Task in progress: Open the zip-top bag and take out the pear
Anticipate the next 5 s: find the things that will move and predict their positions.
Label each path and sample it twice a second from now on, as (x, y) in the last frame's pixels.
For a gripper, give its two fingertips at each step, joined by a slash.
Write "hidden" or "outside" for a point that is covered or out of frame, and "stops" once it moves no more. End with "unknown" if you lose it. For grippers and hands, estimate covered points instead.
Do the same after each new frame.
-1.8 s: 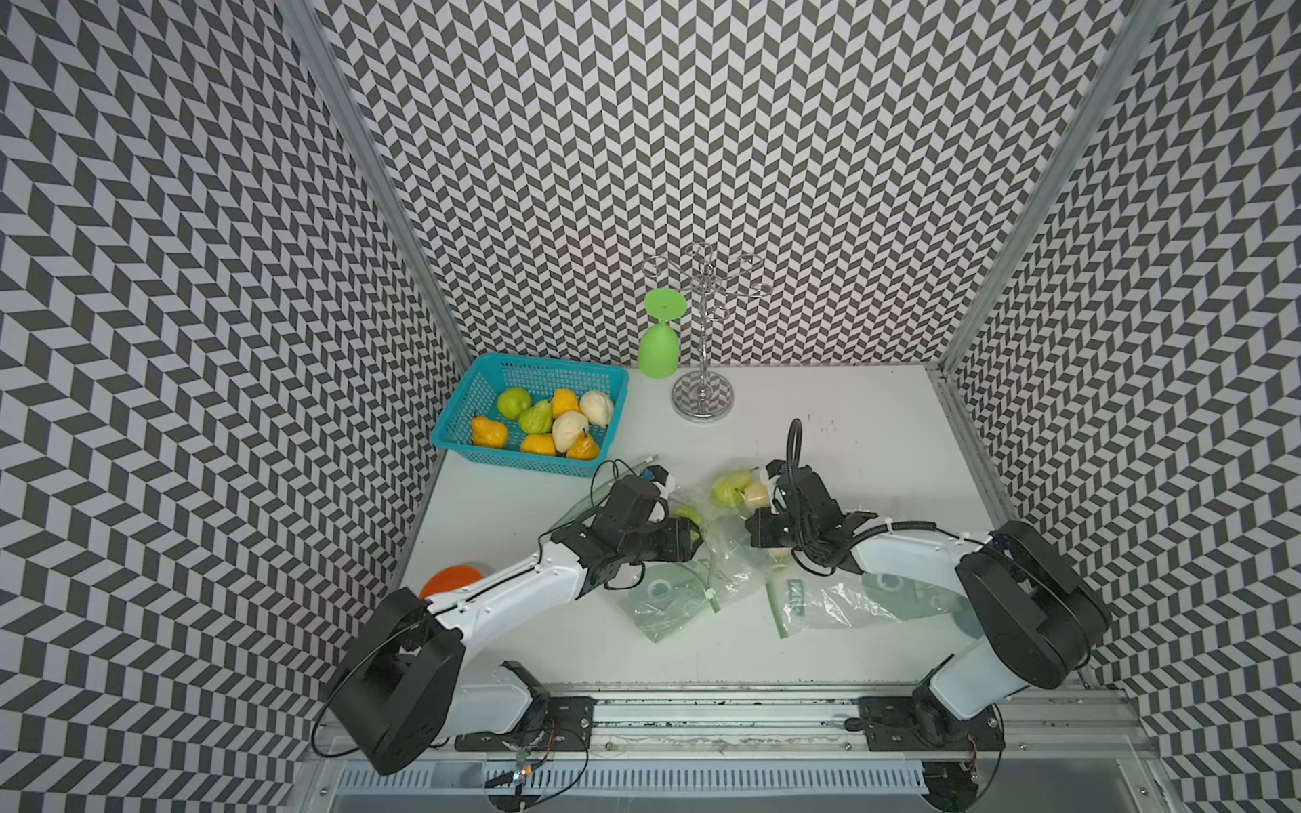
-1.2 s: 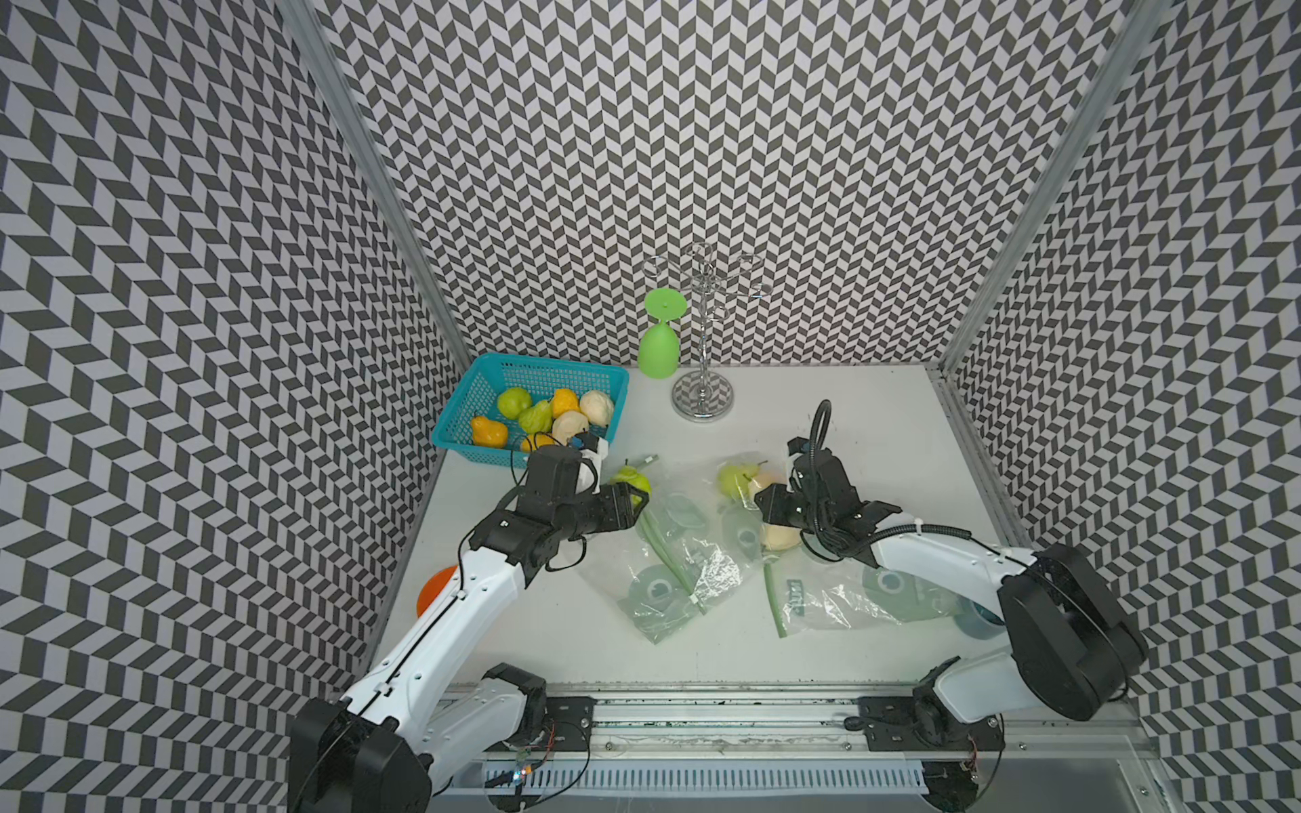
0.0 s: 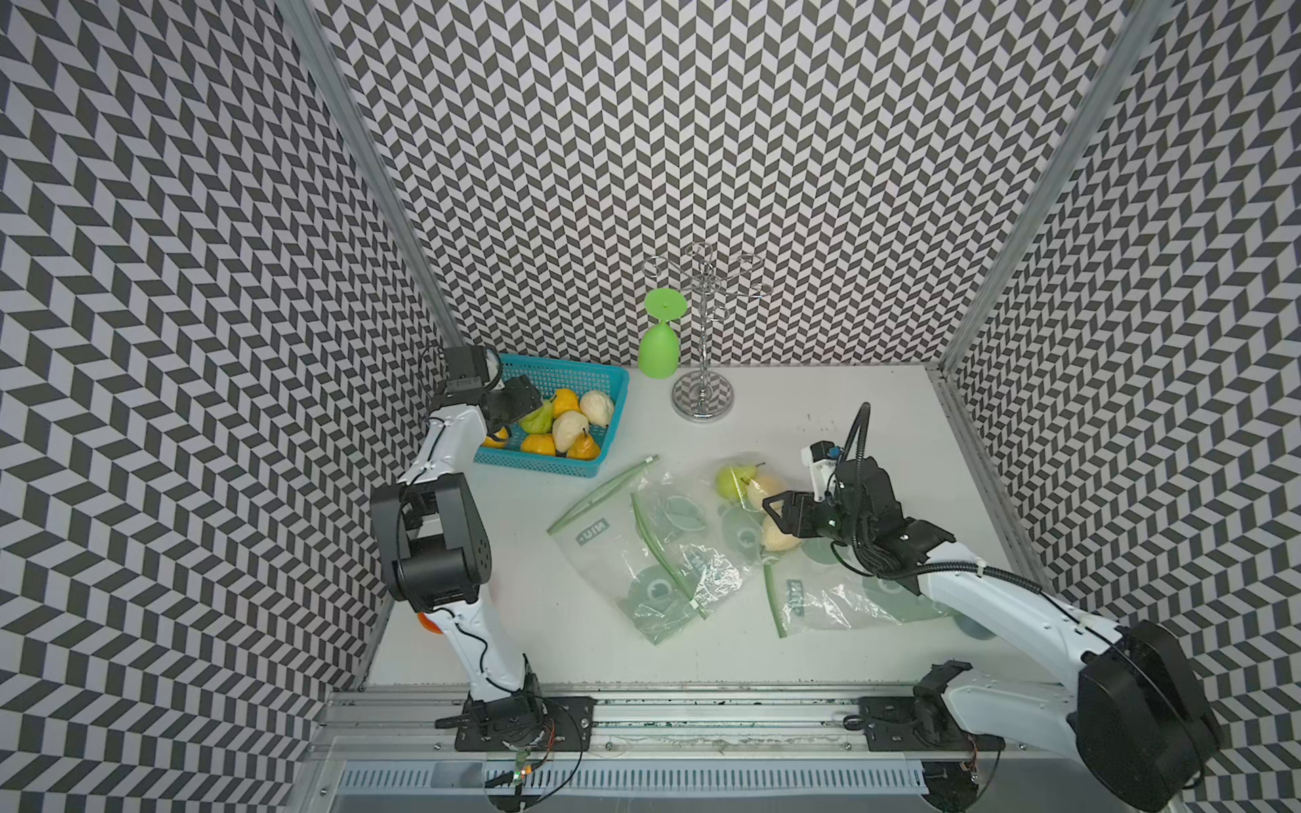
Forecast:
cream pear: (783, 530) (783, 530) (783, 530) (784, 530) (786, 529) (785, 529) (785, 525) (765, 528) (742, 532) (718, 537) (718, 534)
cream pear: (766, 492) (766, 492) (766, 492) (768, 492) (772, 492) (774, 489) (778, 483) (772, 495) (764, 512) (756, 528) (751, 532)
green pear: (736, 482) (736, 482) (736, 482) (739, 481) (743, 480) (749, 476) (762, 465) (767, 472) (770, 483) (773, 494) hidden
clear zip-top bag: (718, 530) (718, 530) (718, 530) (724, 529) (734, 527) (738, 525) (743, 521) (748, 523) stops
robot's left gripper: (511, 410)/(540, 393) (556, 433)/(583, 421) (633, 549)/(634, 548) (674, 550)/(676, 549) (693, 533)/(707, 525) (691, 543)/(698, 540) (694, 543)/(700, 541) (694, 541)/(704, 537) (688, 554)/(709, 547) (694, 553)/(718, 545) (696, 552)/(722, 545)
robot's right gripper: (764, 503)/(788, 503) (769, 492)/(794, 492) (774, 477)/(798, 479) (779, 479)/(802, 481) (786, 494)/(810, 497) (788, 498)/(790, 498) (784, 488)/(785, 487) (790, 474)/(791, 473) (786, 479)/(787, 479) (817, 467)/(837, 468) (751, 497)/(756, 496)

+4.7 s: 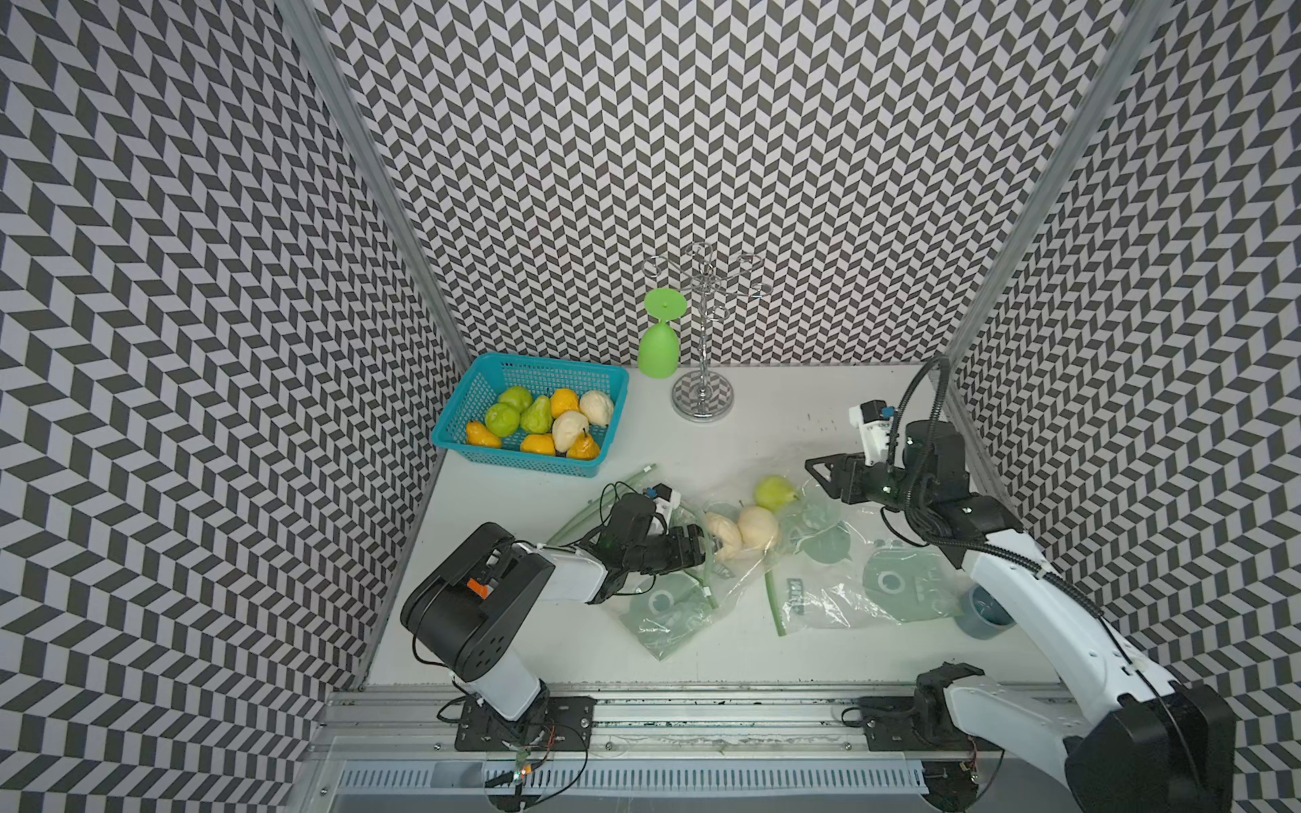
cream pear: (720, 537) (718, 533) (707, 541) (693, 530) (643, 477) (604, 447) (628, 504) (630, 503) (635, 502) (642, 502) (582, 424)
cream pear: (756, 528) (748, 535) (748, 537) (748, 521) (701, 494) (660, 472) (687, 472) (698, 476) (722, 485) (750, 496) (762, 491)
green pear: (774, 494) hidden hidden hidden hidden (645, 446) (661, 449) (676, 453) (704, 461) (752, 470) (777, 467)
clear zip-top bag: (756, 530) (740, 533) (732, 535) (727, 532) (684, 497) (645, 469) (661, 492) (670, 496) (687, 501) (720, 500) (735, 495)
clear zip-top bag: (858, 575) (858, 575) (858, 575) (858, 574) (832, 564) (804, 554) (807, 553) (810, 557) (813, 563) (823, 570) (829, 571)
robot's left gripper: (696, 553)/(721, 545) (695, 552)/(722, 544) (690, 546)/(719, 539) (681, 541)/(702, 539) (629, 505)/(651, 500) (609, 467)/(629, 460) (620, 521)/(638, 514) (622, 519)/(640, 513) (626, 516)/(644, 509) (635, 513)/(652, 505) (584, 440)/(600, 430)
robot's right gripper: (805, 465)/(824, 463) (735, 527)/(737, 526) (724, 544)/(726, 543) (725, 542)/(727, 542) (739, 515)/(744, 515) (740, 490)/(751, 489) (717, 456)/(738, 452) (712, 462)/(725, 457) (758, 477)/(759, 477) (807, 494)/(809, 494) (822, 497)/(824, 498)

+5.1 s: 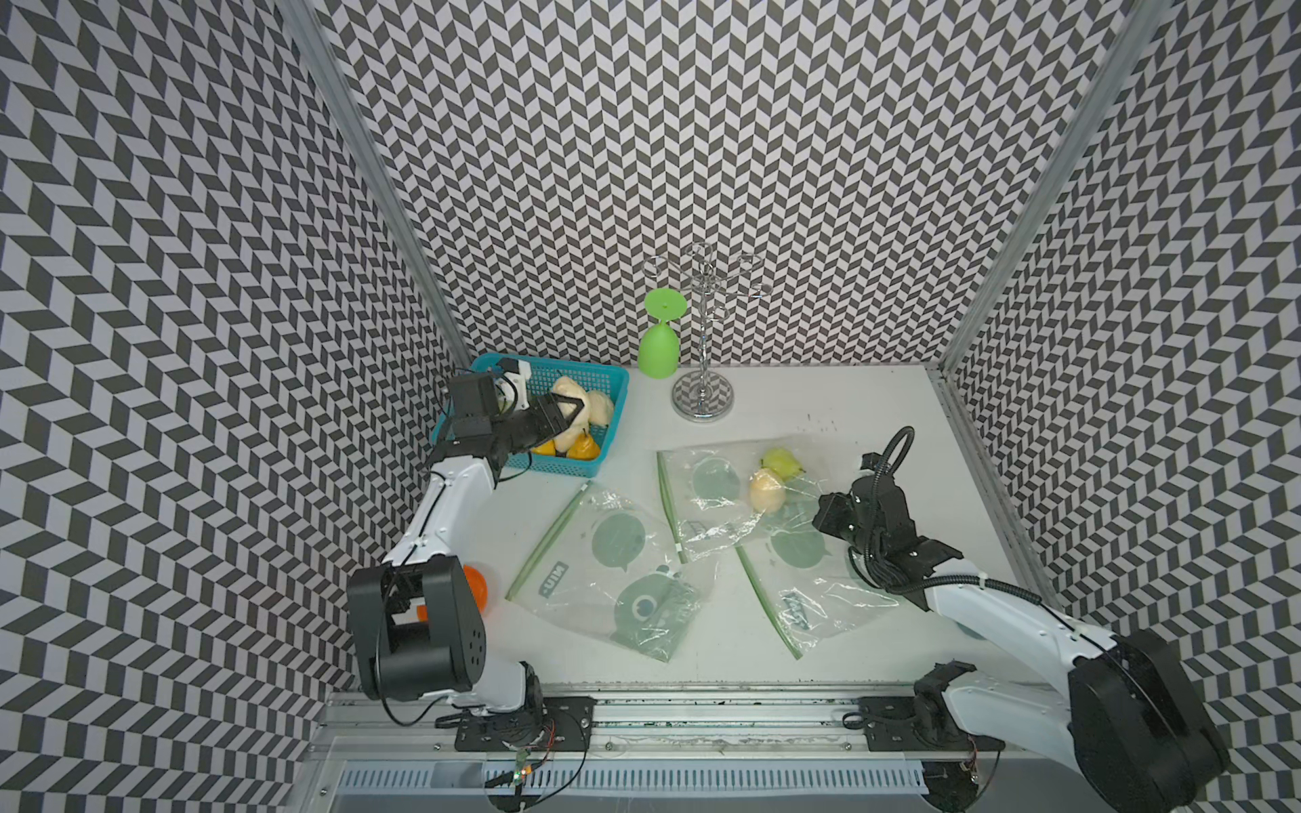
cream pear: (764, 490) (759, 486) (753, 486) (747, 483) (751, 482) (745, 497) (737, 506) (734, 508) (734, 508) (732, 515) (727, 521)
robot's left gripper: (566, 415)/(582, 404) (524, 409)/(551, 390) (571, 436)/(597, 423) (645, 507)/(650, 505) (665, 513)/(675, 509) (683, 504)/(702, 497) (682, 517)/(705, 510) (671, 507)/(684, 503) (687, 505)/(694, 503) (692, 515)/(712, 510) (691, 514)/(713, 508)
robot's right gripper: (823, 498)/(825, 499) (808, 487)/(827, 494) (797, 458)/(819, 463) (773, 434)/(778, 435) (760, 454)/(762, 454) (758, 476)/(759, 477) (747, 484)/(749, 484) (748, 487)/(750, 487) (748, 488)/(750, 488) (740, 489)/(742, 489) (755, 471)/(757, 471)

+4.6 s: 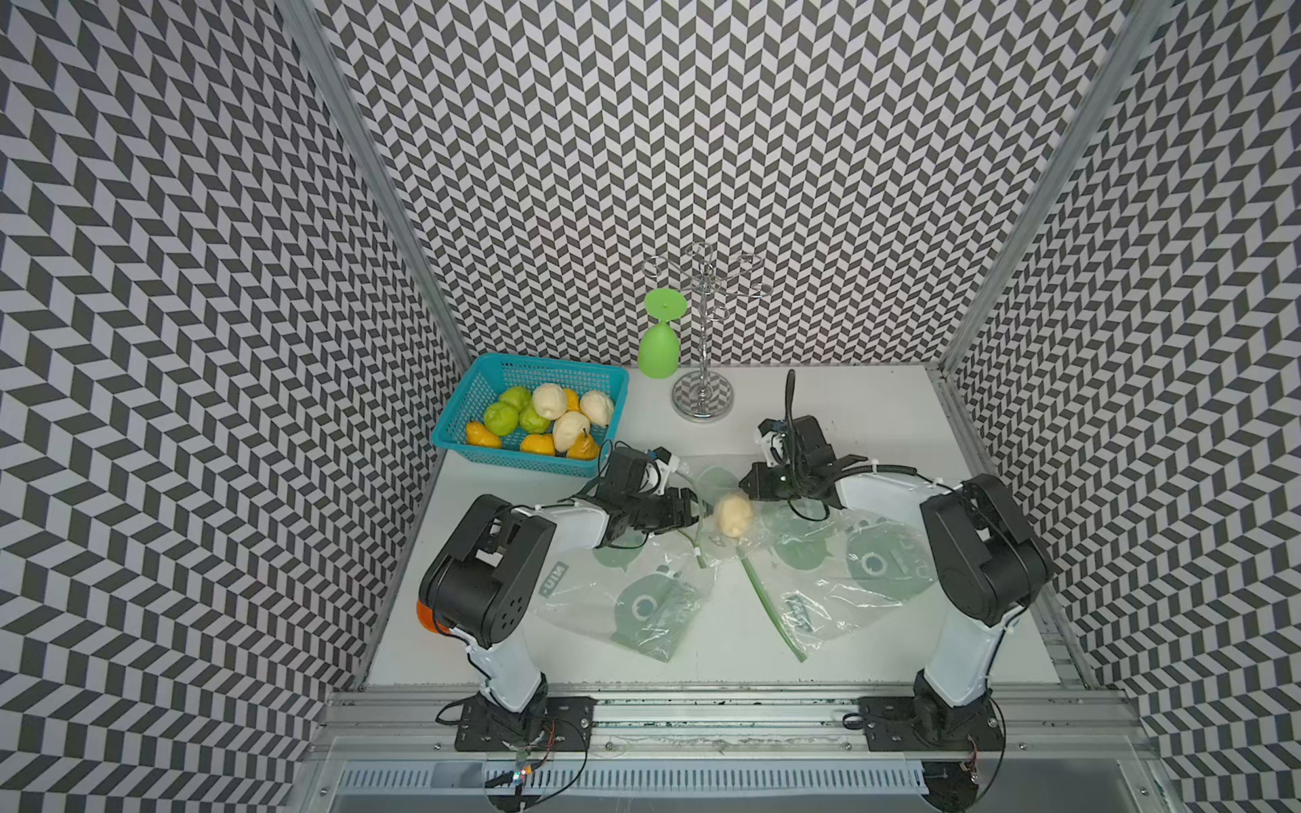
cream pear: (732, 516) (726, 522) (716, 530) (712, 535) (722, 530) (732, 518) (724, 512) (697, 506) (659, 470) (669, 508) (663, 502)
green pear: hidden hidden hidden hidden (760, 472) (768, 467) (773, 467) (781, 467) (713, 451) (718, 447) (730, 445)
clear zip-top bag: (740, 506) (738, 509) (734, 514) (730, 516) (738, 516) (748, 514) (752, 514) (744, 516) (712, 486) (718, 498) (718, 498)
robot's left gripper: (692, 516)/(712, 510) (692, 514)/(714, 507) (695, 518)/(716, 512) (691, 540)/(713, 535) (704, 541)/(729, 537) (716, 524)/(741, 523) (705, 520)/(732, 523) (677, 513)/(705, 516) (646, 480)/(672, 478) (653, 520)/(679, 518) (649, 515)/(674, 513)
robot's right gripper: (741, 484)/(742, 484) (754, 488)/(755, 489) (731, 522)/(733, 522) (730, 522)/(732, 522) (730, 522)/(731, 523) (739, 518)/(740, 518) (755, 520)/(757, 521) (771, 518)/(773, 519) (765, 507)/(767, 508) (725, 451)/(726, 452) (763, 489)/(765, 489)

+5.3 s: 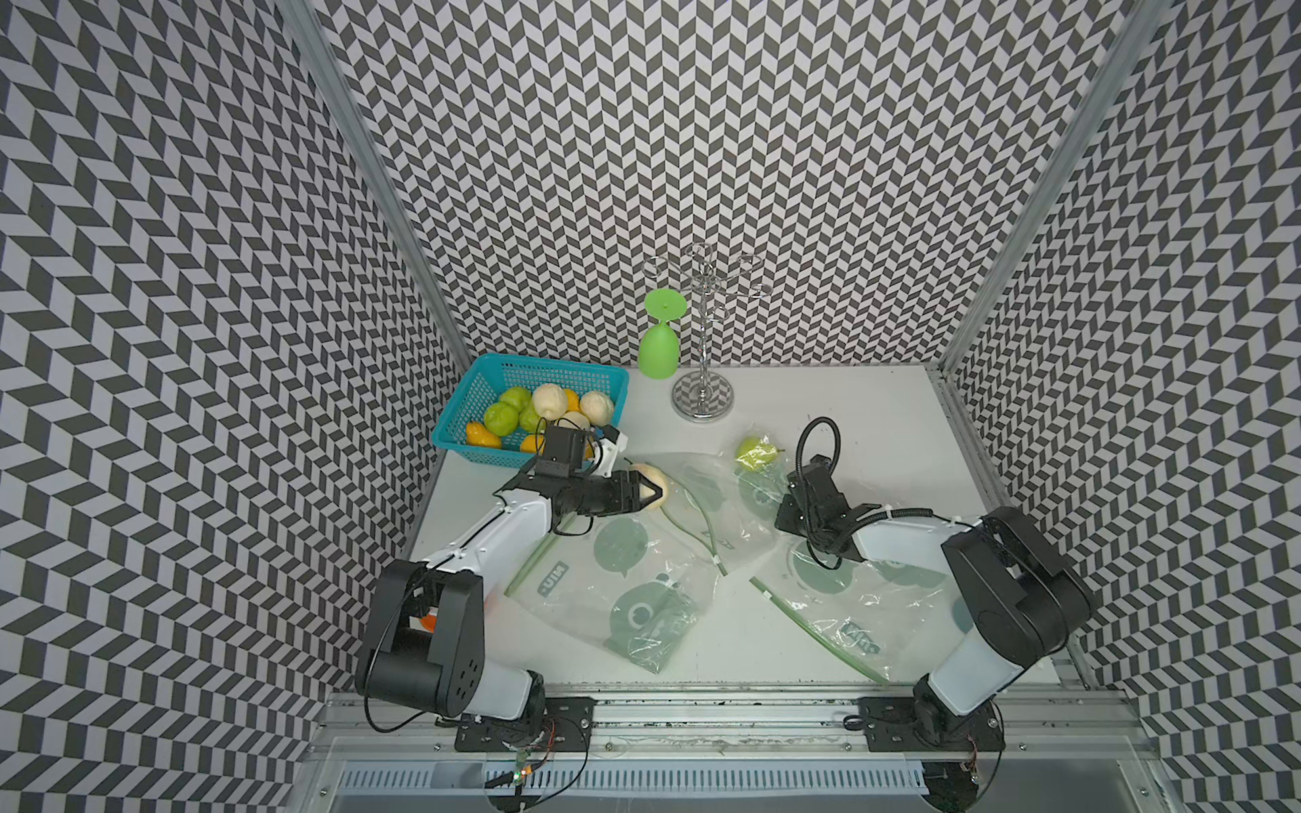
cream pear: (646, 484) (543, 418) (509, 405) (510, 418) (510, 431) stops
green pear: (756, 453) (758, 455) (758, 455) (758, 455) (758, 455) (758, 455) (758, 455) (757, 457) (746, 478) (741, 491) (745, 495)
robot's left gripper: (636, 497)/(660, 492) (534, 406)/(561, 395) (494, 414)/(523, 393) (522, 416)/(557, 398) (608, 501)/(618, 495) (655, 537)/(655, 536) (676, 527)/(677, 527) (677, 519)/(677, 518) (681, 510)/(682, 509) (690, 514)/(693, 513) (692, 518)/(702, 513)
robot's right gripper: (790, 511)/(792, 512) (782, 507)/(784, 508) (773, 469)/(797, 476) (799, 449)/(824, 457) (788, 446)/(811, 451) (786, 458)/(809, 461) (784, 465)/(805, 467) (786, 467)/(787, 467) (796, 440)/(798, 440) (800, 455)/(813, 456) (787, 435)/(789, 435)

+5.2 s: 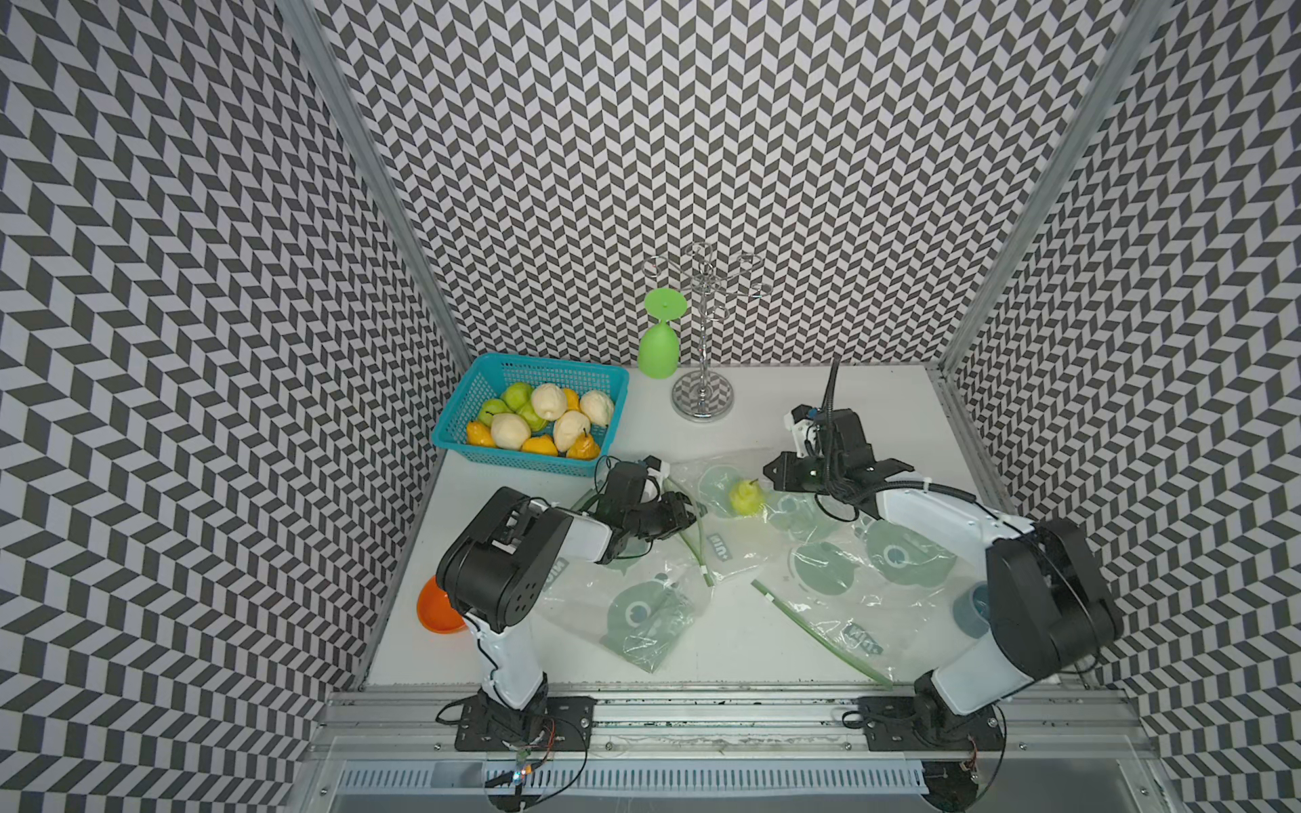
green pear: (746, 496) (728, 507) (719, 507) (716, 503) (714, 501) (713, 500) (713, 500) (708, 509) (702, 523) stops
clear zip-top bag: (746, 516) (740, 523) (739, 524) (737, 524) (735, 525) (734, 526) (734, 526) (728, 530) stops
robot's left gripper: (694, 517)/(707, 511) (705, 519)/(722, 510) (697, 523)/(726, 510) (686, 518)/(720, 506) (676, 529)/(704, 520) (676, 529)/(696, 522) (676, 529)/(703, 520) (679, 523)/(710, 514) (675, 521)/(710, 514) (661, 518)/(696, 511) (660, 522)/(693, 515)
robot's right gripper: (763, 470)/(765, 470) (747, 503)/(749, 503) (736, 504)/(738, 504) (737, 508)/(739, 508) (743, 490)/(745, 490) (730, 470)/(731, 470) (726, 490)/(728, 490) (720, 510)/(722, 510) (708, 522)/(709, 521) (715, 518)/(716, 518) (713, 498)/(715, 497)

